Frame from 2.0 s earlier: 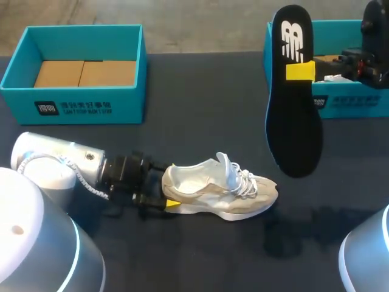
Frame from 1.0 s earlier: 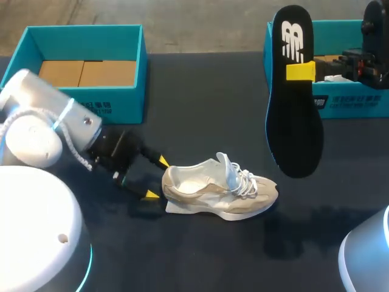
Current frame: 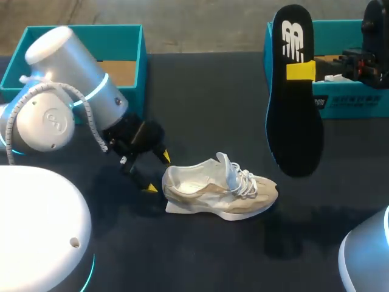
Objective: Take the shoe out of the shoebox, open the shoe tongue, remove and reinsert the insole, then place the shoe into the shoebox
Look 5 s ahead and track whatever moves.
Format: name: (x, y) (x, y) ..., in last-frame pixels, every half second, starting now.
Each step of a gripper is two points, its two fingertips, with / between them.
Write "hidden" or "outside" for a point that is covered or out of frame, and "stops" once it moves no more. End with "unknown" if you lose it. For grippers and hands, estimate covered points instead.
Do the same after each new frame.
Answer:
white and beige sneaker: (219, 190) (219, 190) (219, 190) (219, 190) (219, 190) (219, 190) (219, 190) (219, 189) (216, 187) (205, 188) (189, 189)
robot's left gripper: (166, 164)/(154, 190) (169, 167)/(159, 194) (170, 166)/(161, 193) (183, 150)/(173, 178) (200, 150)/(192, 176) (210, 157)/(206, 182) (210, 165)/(208, 181) (210, 173)/(209, 174) (208, 168)/(208, 169) (200, 168)/(199, 169) (191, 169)/(189, 170)

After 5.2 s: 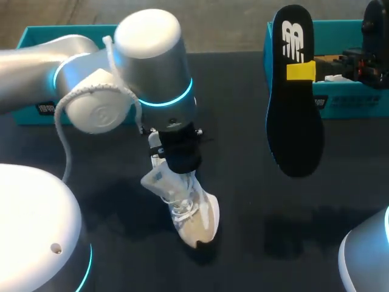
white and beige sneaker: (182, 189) (178, 195) (177, 204) (180, 213) (185, 217) (190, 217) (192, 216) (196, 212) stops
robot's left gripper: (189, 169)/(188, 169) (184, 170)/(182, 171) (184, 184)/(183, 184) (190, 195)/(188, 195) (193, 199)/(191, 199) (199, 200)/(197, 200) (213, 197)/(202, 197) (233, 173)/(204, 178) (224, 160)/(192, 168) (217, 163)/(184, 172) (218, 161)/(185, 173)

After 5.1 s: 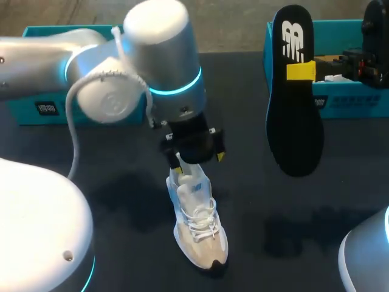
robot's left gripper: (215, 158)/(182, 170) (218, 168)/(185, 178) (222, 179)/(193, 188) (215, 187)/(202, 190) (210, 189)/(208, 190) (205, 191)/(203, 192) (207, 194)/(205, 194) (206, 194)/(204, 194) (210, 195)/(207, 195) (214, 196)/(211, 196) (217, 197)/(209, 196)

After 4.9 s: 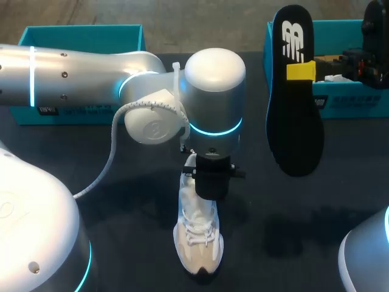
black insole with white logo: (294, 95) (294, 95) (294, 95) (294, 95) (294, 95) (294, 95) (294, 95) (294, 95) (295, 93) (281, 80) (269, 72)
robot's left gripper: (215, 197)/(211, 196) (223, 194)/(207, 194) (230, 174)/(203, 177) (228, 143)/(196, 154) (207, 115)/(179, 132) (186, 93)/(168, 114) (179, 68)/(173, 94) (181, 49)/(178, 79) stops
robot's right gripper: (286, 73)/(286, 73) (286, 73)/(286, 73) (286, 73)/(286, 73) (286, 73)/(286, 73) (286, 73)/(286, 73) (286, 73)/(286, 73) (286, 73)/(286, 73) (286, 73)/(286, 73) (287, 72)/(286, 71) (273, 53)/(273, 54) (256, 44)/(255, 45)

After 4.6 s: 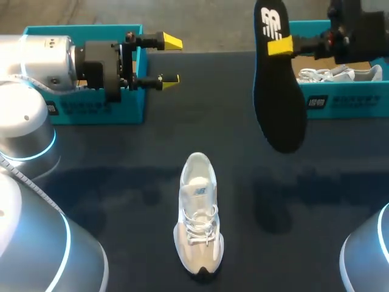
black insole with white logo: (277, 77) (267, 71) (264, 68) (258, 69) (252, 71) (251, 71) (247, 74) (243, 73) stops
robot's left gripper: (181, 47)/(178, 78) (181, 47)/(178, 78) (181, 47)/(178, 77) (181, 47)/(178, 77) (181, 47)/(178, 77) (181, 47)/(178, 77) (181, 47)/(178, 77) (181, 47)/(178, 77) (181, 47)/(178, 77) (186, 55)/(184, 85) (195, 60)/(195, 91)
robot's right gripper: (268, 50)/(267, 51) (254, 44)/(254, 44) (254, 40)/(254, 41) (246, 43)/(246, 43) (241, 44)/(241, 45) (241, 44)/(241, 45) (239, 49)/(239, 50) (235, 47)/(235, 48) stops

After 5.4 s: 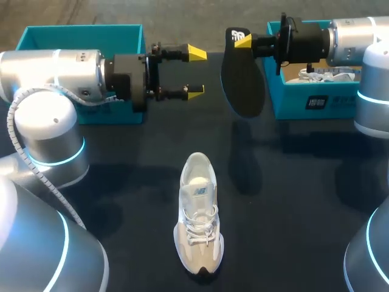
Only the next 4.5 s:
robot's left gripper: (206, 58)/(204, 88) (214, 57)/(210, 87) (222, 59)/(217, 88) (231, 58)/(226, 88) (236, 58)/(232, 83) (235, 56)/(231, 80) (236, 54)/(232, 79) (237, 52)/(233, 77) (234, 51)/(232, 72) (232, 58)/(230, 71)

